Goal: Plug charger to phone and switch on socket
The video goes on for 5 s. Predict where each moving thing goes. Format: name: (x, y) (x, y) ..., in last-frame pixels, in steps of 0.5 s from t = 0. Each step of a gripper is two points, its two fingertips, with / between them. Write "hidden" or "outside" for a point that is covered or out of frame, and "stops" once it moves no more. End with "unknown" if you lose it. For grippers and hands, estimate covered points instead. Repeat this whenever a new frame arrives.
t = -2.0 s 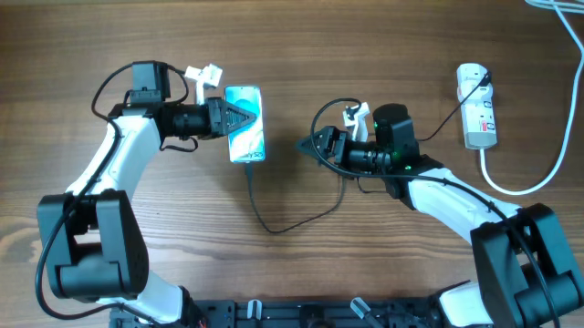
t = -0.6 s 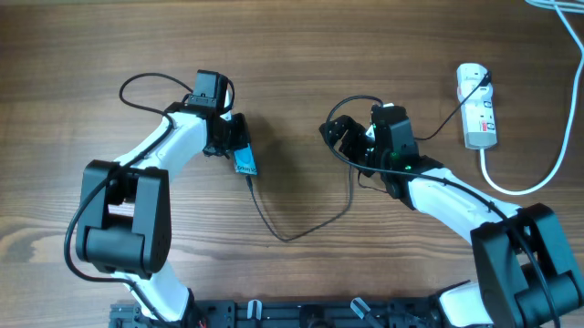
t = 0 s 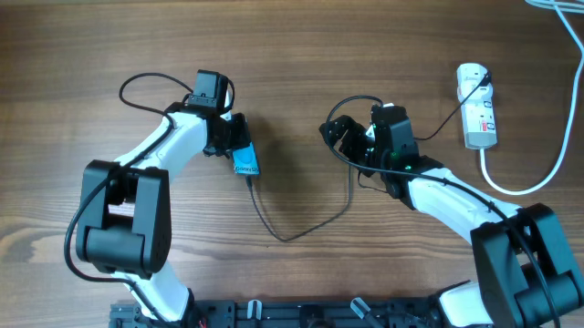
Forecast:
blue-screen smartphone: (243, 146) (245, 146) (247, 146) (250, 147) (251, 147) (255, 146) (262, 146) stops
robot's left gripper: (235, 143)/(247, 139) (233, 144)/(249, 139) (234, 142)/(248, 137) (225, 126)/(225, 126) (222, 129)/(222, 129) (233, 128)/(237, 127) (243, 129)/(246, 128) (234, 128)/(237, 127) (198, 127)/(235, 115) (158, 115)/(195, 97) (158, 115)/(194, 97)
robot's right gripper: (322, 128)/(347, 149) (322, 128)/(347, 149) (322, 128)/(347, 149) (322, 128)/(347, 149) (322, 128)/(347, 149) (322, 128)/(347, 149) (322, 128)/(347, 149) (323, 127)/(347, 150) (327, 128)/(347, 157) (326, 128)/(346, 157) (304, 134)/(332, 136)

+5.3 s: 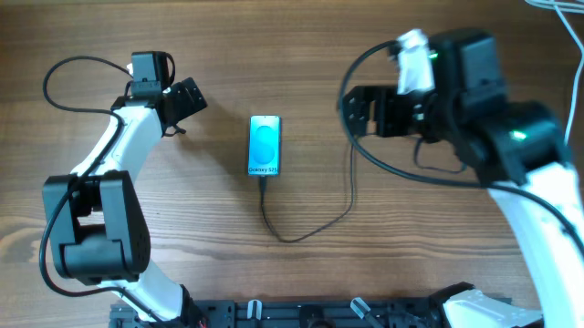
robot's right gripper: (340, 103)/(387, 100) (457, 78)/(518, 95) (448, 103)/(502, 119) (456, 123)/(500, 150) (486, 133)/(525, 166) (515, 113)/(545, 152) (494, 115)/(519, 149) (496, 106)/(521, 139) stops

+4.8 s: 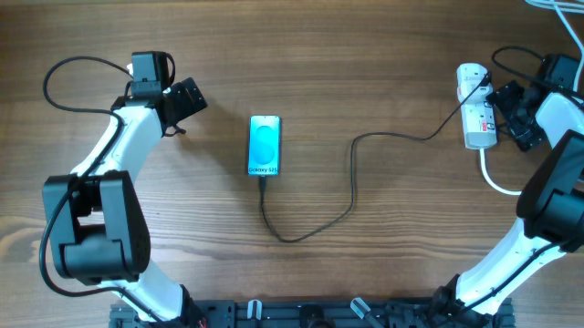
robot's right gripper: (494, 104)/(518, 137) (496, 102)/(518, 135) (492, 105)/(516, 137) (490, 103)/(518, 133) (486, 104)/(514, 135) (479, 121)/(512, 150) (482, 118)/(518, 143) (503, 67)/(538, 92) (503, 66)/(539, 91) (503, 66)/(539, 91) (557, 14)/outside

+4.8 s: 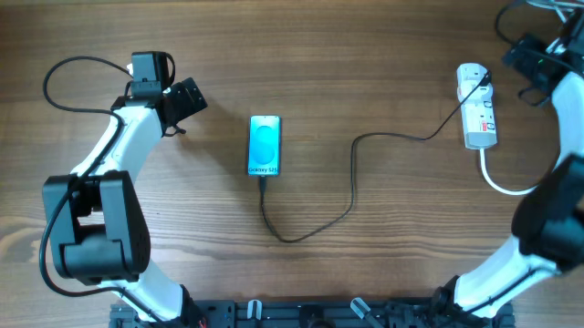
robot's right gripper: (521, 47)/(559, 74) (576, 1)/outside (513, 94)/(554, 124) (492, 77)/(540, 102) (445, 109)/(492, 119) (418, 165)/(459, 172) (414, 183)/(456, 189) (419, 180)/(463, 184) (424, 168)/(474, 168) stops

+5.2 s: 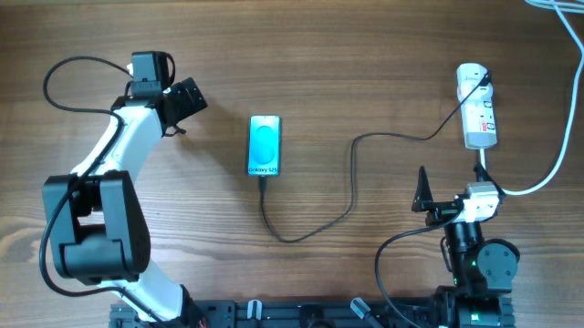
robot's left gripper: (158, 116)/(194, 97) (159, 115)/(196, 96) (202, 84)/(246, 74) (179, 88)/(229, 76) (190, 130)/(233, 120) (182, 176)/(220, 165) (177, 195)/(215, 183) (161, 173)/(208, 174) stops

